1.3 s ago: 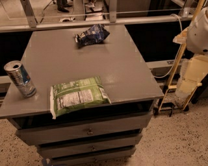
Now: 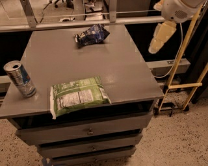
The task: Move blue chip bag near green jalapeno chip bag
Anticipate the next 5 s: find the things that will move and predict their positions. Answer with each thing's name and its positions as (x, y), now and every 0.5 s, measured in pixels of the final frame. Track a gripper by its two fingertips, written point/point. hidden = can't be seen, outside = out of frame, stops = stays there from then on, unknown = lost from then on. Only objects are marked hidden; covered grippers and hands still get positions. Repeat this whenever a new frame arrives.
robot gripper with yellow fingers: (151, 52)/(155, 7) (142, 47)/(145, 4) (132, 42)/(136, 0) (120, 42)/(127, 3) (108, 42)/(118, 6) (102, 42)/(113, 12) (96, 41)/(109, 18) (93, 40)/(105, 23) (98, 35)/(102, 30) (101, 29)/(103, 26) (103, 25)/(105, 22)

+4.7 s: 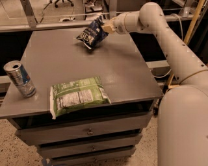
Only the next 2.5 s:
blue chip bag: (93, 33) (95, 32) (97, 30) (97, 31) (90, 38) (84, 42)
robot gripper with yellow fingers: (102, 27)/(104, 25) (104, 24)/(106, 21) (106, 21)/(108, 17) (107, 20)/(109, 16) (99, 25)/(101, 20) (93, 28)/(95, 23)

